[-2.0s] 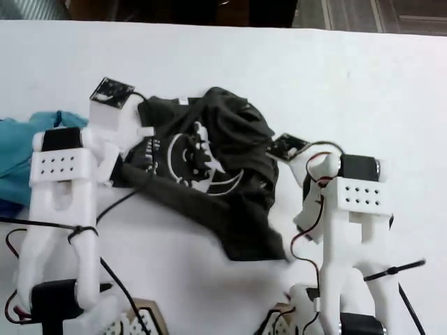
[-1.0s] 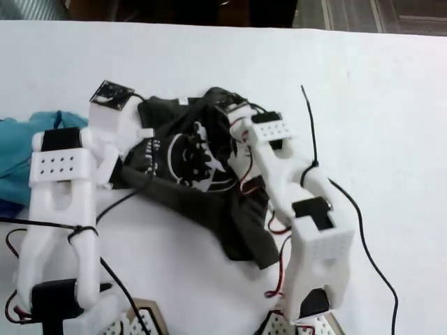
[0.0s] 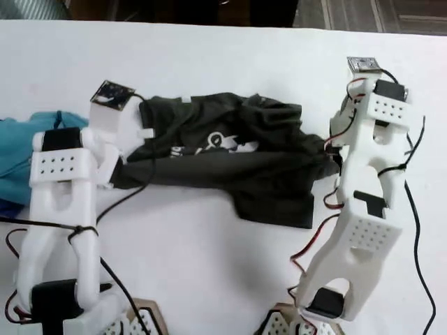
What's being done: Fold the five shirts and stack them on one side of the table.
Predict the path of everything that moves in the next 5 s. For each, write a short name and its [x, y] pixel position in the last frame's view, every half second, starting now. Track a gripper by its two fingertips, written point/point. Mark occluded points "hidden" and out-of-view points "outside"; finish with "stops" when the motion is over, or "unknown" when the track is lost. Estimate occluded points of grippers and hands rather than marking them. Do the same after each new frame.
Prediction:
dark T-shirt with white print: [229, 154] [229, 154] [229, 154] [229, 154] [227, 150] [223, 145] [227, 131] [233, 152] [235, 157] [237, 162] [237, 166]
left gripper: [122, 170]/[117, 166] [125, 167]/[121, 164] [126, 167]/[122, 164] [127, 167]/[123, 164] [126, 167]/[122, 163] [125, 165]/[121, 162] [102, 142]/[96, 137] [120, 197]/[115, 192] [144, 207]/[139, 202] [168, 217]/[162, 211] [172, 213]/[157, 198]
right gripper: [331, 154]/[336, 153] [319, 176]/[338, 172] [294, 203]/[314, 199] [292, 214]/[308, 212] [301, 196]/[311, 194] [310, 172]/[316, 170] [353, 110]/[362, 107] [361, 124]/[372, 124] [365, 132]/[374, 132] [368, 139]/[376, 140] [366, 142]/[375, 143]

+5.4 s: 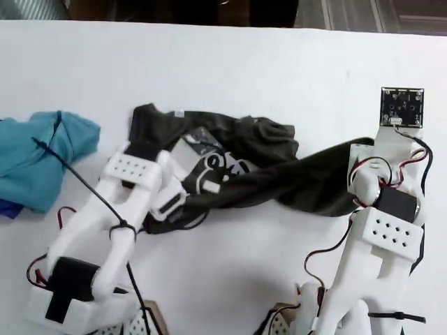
dark T-shirt with white print: [237, 169] [239, 169] [238, 169] [241, 166] [256, 154] [271, 141] [276, 143] [248, 172] [233, 185] [234, 212] [233, 229]
left gripper: [176, 210]/[153, 187] [186, 214]/[163, 188] [177, 212]/[164, 198] [167, 207]/[162, 202] [153, 186]/[147, 180] [139, 165]/[132, 159] [104, 154]/[96, 148] [65, 154]/[52, 147] [53, 156]/[38, 146] [43, 163]/[29, 154] [47, 162]/[32, 153]
right gripper: [365, 145]/[373, 146] [364, 147]/[372, 147] [364, 147]/[372, 147] [370, 142]/[378, 143] [400, 122]/[404, 123] [429, 101]/[431, 103] [446, 94]/[446, 96] [429, 96]/[437, 97] [421, 114]/[436, 114] [429, 174]/[444, 174] [429, 184]/[444, 185]

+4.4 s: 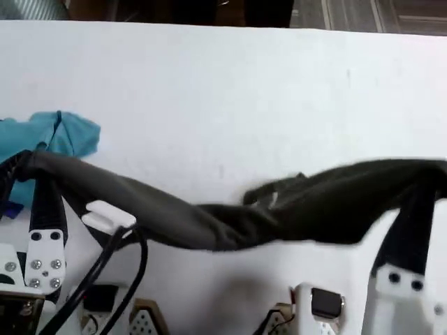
dark T-shirt with white print: [235, 208] [232, 229] [236, 228] [234, 225] [231, 222] [231, 209] [232, 190] [234, 161] [220, 128] [222, 144] [227, 158]
left gripper: [43, 163]/[29, 154] [43, 163]/[29, 154] [61, 159]/[43, 147] [53, 159]/[35, 149] [44, 159]/[27, 151] [48, 141]/[33, 135] [60, 112]/[48, 106] [85, 73]/[77, 68] [109, 57]/[102, 53] [122, 92]/[117, 88] [129, 136]/[124, 132]
right gripper: [429, 172]/[444, 172] [430, 181]/[445, 183] [427, 193]/[443, 194] [430, 194]/[445, 196] [432, 195]/[446, 199] [427, 165]/[441, 168] [418, 115]/[432, 116] [393, 53]/[406, 52] [358, 37]/[367, 38] [337, 78]/[344, 79] [326, 136]/[331, 136]

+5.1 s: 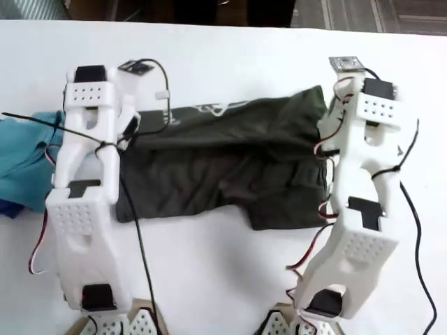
dark T-shirt with white print: [228, 161] [229, 164] [229, 168] [230, 171] [230, 173] [230, 173] [230, 173] [230, 172] [232, 169] stops
left gripper: [131, 144]/[126, 141] [132, 174]/[127, 170] [132, 197]/[127, 193] [129, 206]/[124, 202] [128, 211]/[117, 201] [127, 184]/[110, 170] [135, 149]/[116, 139] [147, 147]/[130, 139] [146, 137]/[131, 131] [162, 125]/[145, 115] [157, 182]/[139, 174]
right gripper: [323, 147]/[329, 147] [323, 178]/[329, 178] [323, 201]/[330, 200] [328, 208]/[335, 206] [327, 216]/[338, 214] [330, 208]/[349, 204] [305, 165]/[325, 160] [291, 153]/[309, 148] [312, 147]/[328, 144] [324, 145]/[342, 142] [301, 223]/[320, 216]

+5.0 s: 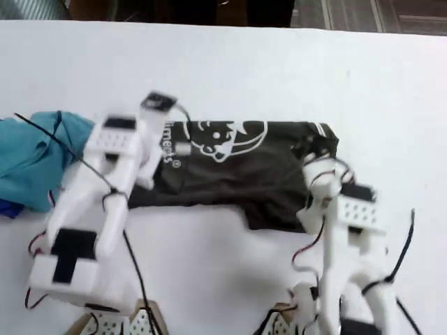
left gripper: [157, 182]/[139, 174] [149, 197]/[132, 191] [146, 199]/[130, 195] stops
right gripper: [301, 223]/[320, 216] [284, 237]/[301, 224] [279, 232]/[297, 219] [287, 228]/[305, 216] [298, 227]/[316, 215] [285, 229]/[303, 217] [282, 226]/[300, 216] [284, 212]/[302, 200] [286, 198]/[305, 185] [282, 213]/[299, 198] [278, 213]/[291, 200]

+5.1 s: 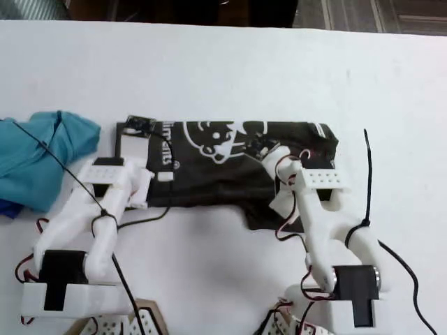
right gripper: [277, 213]/[290, 200] [273, 183]/[279, 177] [275, 162]/[285, 155] [281, 163]/[296, 152] [270, 171]/[285, 161] [283, 162]/[299, 155] [289, 176]/[305, 169] [273, 173]/[285, 167] [254, 162]/[260, 158] [261, 153]/[276, 144] [250, 166]/[265, 158]

